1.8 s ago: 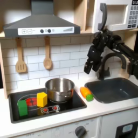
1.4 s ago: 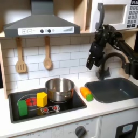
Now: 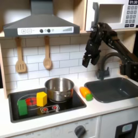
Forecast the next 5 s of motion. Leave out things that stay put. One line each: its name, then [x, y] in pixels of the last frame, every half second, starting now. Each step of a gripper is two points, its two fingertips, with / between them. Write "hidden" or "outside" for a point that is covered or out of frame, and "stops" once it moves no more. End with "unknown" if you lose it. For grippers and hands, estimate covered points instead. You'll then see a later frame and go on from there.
white microwave door: [112, 14] [113, 14] [116, 15] [118, 16] [118, 16] [119, 16] [118, 15] [116, 15] [114, 15] [113, 14] [113, 14]
gripper: [83, 66]/[89, 63] [83, 69]/[89, 67] [88, 75]/[95, 73] [90, 76]/[98, 75] [90, 76]/[98, 75] [95, 76]/[103, 75] [102, 71]/[110, 70] [100, 68]/[108, 67] [89, 69]/[96, 67] [79, 70]/[86, 68] [79, 69]/[86, 67]

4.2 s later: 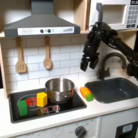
white microwave door: [114, 14] [113, 14] [113, 14] [112, 14] [111, 14] [112, 14] [112, 14] [113, 14] [118, 15] [123, 16] [129, 18]
gripper: [83, 69]/[90, 67] [79, 70]/[86, 68] [81, 69]/[87, 67] [81, 69]/[88, 66] [81, 68]/[87, 66] [82, 70]/[88, 68] [83, 71]/[90, 69] [83, 71]/[90, 69] [85, 77]/[93, 75] [94, 86]/[103, 84] [92, 93]/[103, 91]

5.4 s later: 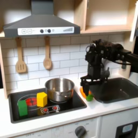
gripper: [87, 94]/[99, 92] [84, 93]/[96, 91] [84, 93]/[96, 91] [84, 93]/[96, 91] [84, 93]/[95, 91] [87, 92]/[98, 90] [83, 90]/[94, 87] [73, 84]/[83, 81] [68, 82]/[78, 80] [63, 86]/[73, 84] [58, 87]/[68, 84]

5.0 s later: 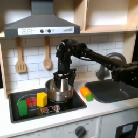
silver pot: [60, 90] [60, 90] [59, 90] [59, 90] [58, 91] [53, 92] [51, 92] [57, 91] [63, 92] [68, 93] [69, 93]
yellow block: [42, 99] [42, 99] [42, 99] [42, 99] [42, 99] [39, 100] [38, 101] stops
gripper: [58, 87]/[68, 84] [55, 89]/[64, 85] [54, 93]/[64, 90] [55, 94]/[65, 92] [48, 93]/[57, 90] [40, 92]/[50, 89] [44, 95]/[53, 92] [54, 93]/[64, 90] [67, 91]/[76, 88] [71, 89]/[80, 86] [73, 85]/[82, 82]

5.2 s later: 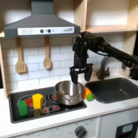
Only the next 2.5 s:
gripper: [75, 83]/[85, 80] [85, 90]/[96, 87] [93, 96]/[106, 95] stops

